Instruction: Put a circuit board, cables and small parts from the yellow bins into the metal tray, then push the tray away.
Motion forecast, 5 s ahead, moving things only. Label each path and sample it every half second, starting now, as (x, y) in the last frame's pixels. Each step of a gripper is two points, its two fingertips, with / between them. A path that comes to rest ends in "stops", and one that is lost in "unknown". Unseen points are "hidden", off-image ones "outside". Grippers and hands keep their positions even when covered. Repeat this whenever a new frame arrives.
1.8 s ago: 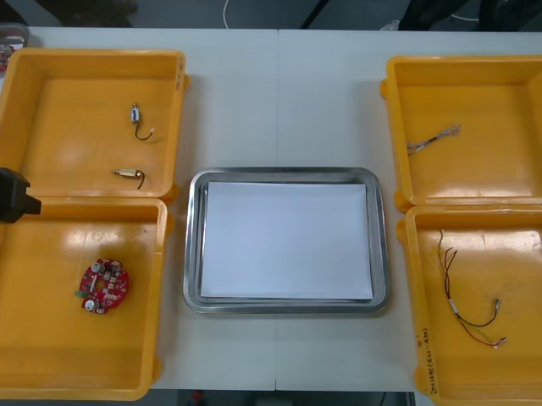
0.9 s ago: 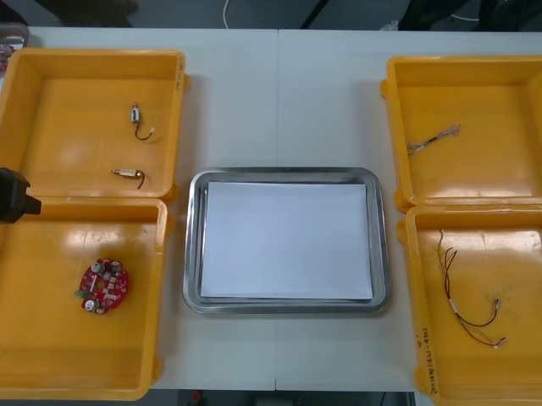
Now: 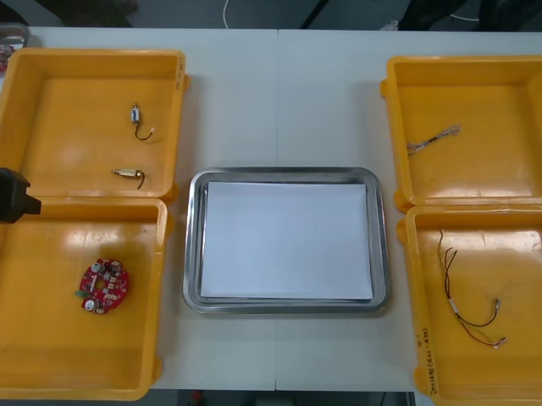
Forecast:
robot's left gripper: (37, 208)/(4, 211) (37, 208)/(4, 211) (37, 208)/(4, 211) (37, 208)/(4, 211) (46, 217)/(14, 220) (51, 240)/(19, 243) (75, 251)/(46, 253) (93, 254)/(66, 256) (103, 261)/(77, 263) (106, 265)/(80, 267) (96, 271)/(88, 271)
robot's right gripper: outside outside outside outside outside (530, 262)/outside (499, 278)/(530, 274) (480, 294)/(509, 290) (461, 298)/(488, 294) (454, 306)/(482, 302) (447, 308)/(474, 303)

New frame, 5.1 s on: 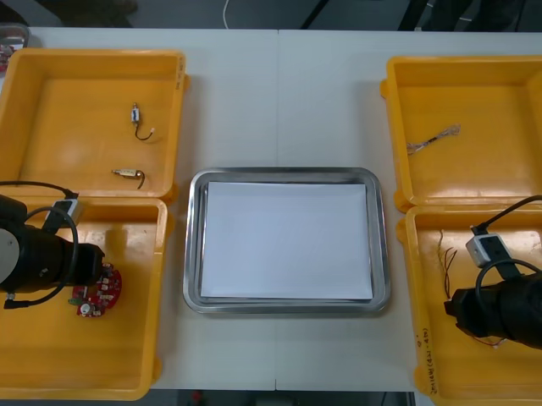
red round circuit board: (97, 289) (94, 287) (108, 279) (151, 261) (179, 262) (208, 263) (236, 264) stops
long red, black and yellow cable: (460, 300) (460, 300) (460, 300) (460, 300) (468, 303) (476, 306) (484, 309) (510, 282) (527, 253) (522, 224) (474, 209)
robot's left gripper: (96, 271)/(88, 271) (92, 270)/(84, 269) (107, 246)/(98, 244) (165, 238)/(158, 232) (224, 236)/(218, 231) (247, 245)/(241, 239) (249, 246)/(242, 239) (256, 251)/(236, 235) (224, 220)/(200, 207) (180, 174)/(151, 167) (141, 156)/(112, 158)
robot's right gripper: (446, 308)/(473, 303) (443, 307)/(470, 303) (440, 312)/(466, 308) (440, 314)/(466, 309) (450, 312)/(457, 311) (453, 312)/(454, 312) (481, 317)/(482, 317) (508, 301)/(509, 301) (537, 265)/(537, 264) (529, 232)/(530, 231) (479, 211)/(479, 210)

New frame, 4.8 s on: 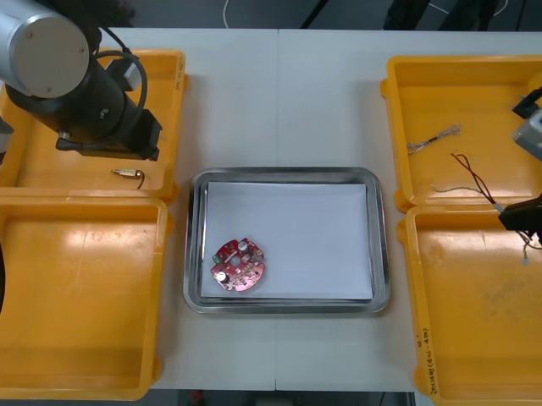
small brass part with black wire: (130, 175) (130, 175) (130, 175) (130, 175) (130, 175) (129, 174) (128, 172) (123, 166) (109, 152) (135, 141) (167, 157)
long red, black and yellow cable: (500, 207) (437, 211) (373, 215) hidden hidden hidden hidden (320, 261) (315, 259) stops
robot's left gripper: (154, 157)/(125, 156) (129, 154)/(100, 157) (131, 146)/(104, 154) (137, 150)/(114, 164) (138, 166)/(116, 179) (141, 171)/(119, 184) (136, 174)/(129, 178) (132, 169)/(125, 173) (120, 156)/(112, 160) (147, 144)/(139, 147) (186, 160)/(177, 161)
robot's right gripper: (500, 219)/(501, 218) (440, 212)/(441, 212) (380, 218)/(381, 217) (342, 235)/(342, 234) (328, 241)/(328, 240) (320, 251)/(320, 250) (332, 267)/(332, 267) (328, 280)/(328, 278) (324, 289)/(328, 261) (326, 289)/(331, 261) (349, 262)/(357, 233)

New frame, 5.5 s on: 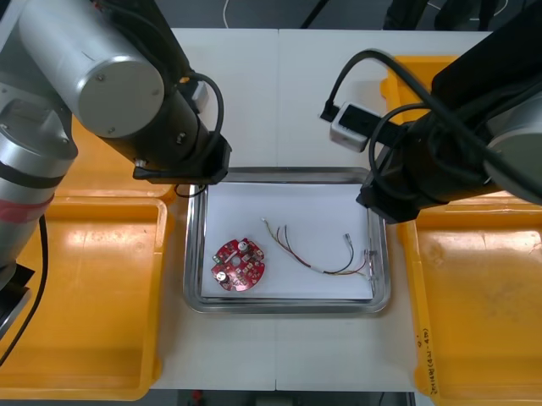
small brass part with black wire: (196, 177) (210, 207) (226, 211) (234, 215) stops
robot's left gripper: (210, 180)/(201, 181) (223, 211)/(215, 210) (238, 215)/(230, 214) (240, 217)/(232, 217) (248, 215)/(222, 213) (235, 196)/(207, 196) (198, 161)/(170, 157) (174, 125)/(147, 127) (160, 107)/(135, 110) (156, 110)/(132, 112) (155, 118)/(132, 119)
robot's right gripper: (364, 199)/(379, 170) (432, 149)/(455, 129) (470, 136)/(498, 122) (487, 121)/(516, 113) (487, 110)/(513, 103) (482, 97)/(505, 83) (472, 117)/(488, 100) (448, 134)/(461, 118) (441, 135)/(453, 119) (444, 134)/(456, 117) (434, 134)/(446, 117)

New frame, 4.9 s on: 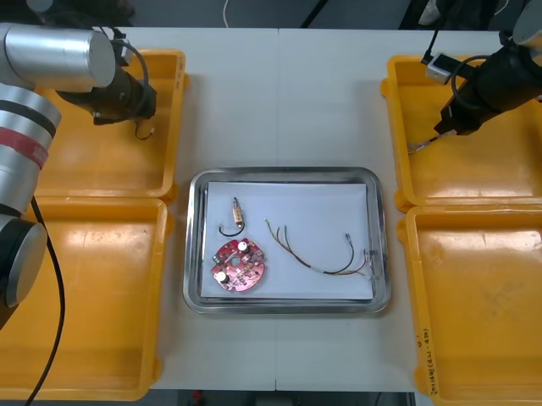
small silver part with black wire: (137, 119) (137, 119) (138, 122) (134, 122) (113, 117) (104, 125) (110, 150) (120, 162) stops
short pale multi-wire cable: (434, 140) (434, 140) (434, 140) (434, 140) (433, 141) (433, 139) (434, 133) (446, 121) (469, 101) (480, 84) (446, 100)
robot's left gripper: (155, 116)/(131, 117) (155, 113)/(134, 114) (147, 113)/(142, 113) (142, 117)/(136, 117) (120, 106)/(114, 106) (113, 115)/(106, 114) (123, 135)/(116, 134) (131, 145)/(124, 144) stops
robot's right gripper: (437, 132)/(449, 115) (432, 139)/(443, 121) (436, 136)/(447, 119) (436, 141)/(447, 124) (433, 147)/(444, 130) (439, 137)/(440, 137) (441, 136)/(441, 136) (465, 122)/(465, 122) (496, 105)/(496, 104) (515, 77)/(515, 76) (487, 96)/(487, 95)

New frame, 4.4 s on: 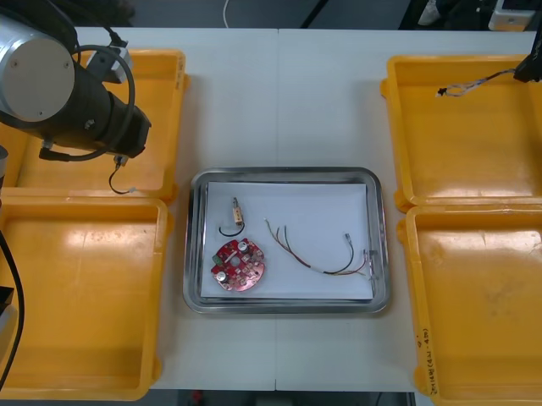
small silver part with black wire: (120, 162) (121, 163) (121, 163) (121, 164) (148, 174) (144, 173) stops
short pale multi-wire cable: (486, 81) (453, 97) (420, 113) (375, 163) (341, 200) (326, 200) (317, 206) (314, 210) stops
robot's left gripper: (132, 145)/(125, 144) (132, 145)/(125, 144) (132, 145)/(125, 144) (132, 145)/(125, 144) (129, 145)/(129, 144) (129, 145)/(129, 144) (137, 145)/(121, 144) (143, 144)/(112, 141) (129, 147)/(100, 144) (130, 156)/(104, 150) (138, 160)/(113, 156)
robot's right gripper: (518, 79)/(518, 79) (494, 91)/(494, 91) (449, 110)/(449, 110) (400, 156)/(400, 155) (366, 190)/(366, 190) (348, 193)/(348, 192) (343, 196)/(343, 195) (338, 205)/(338, 205) (339, 200)/(339, 200) (343, 203)/(342, 195) (343, 213)/(342, 186)

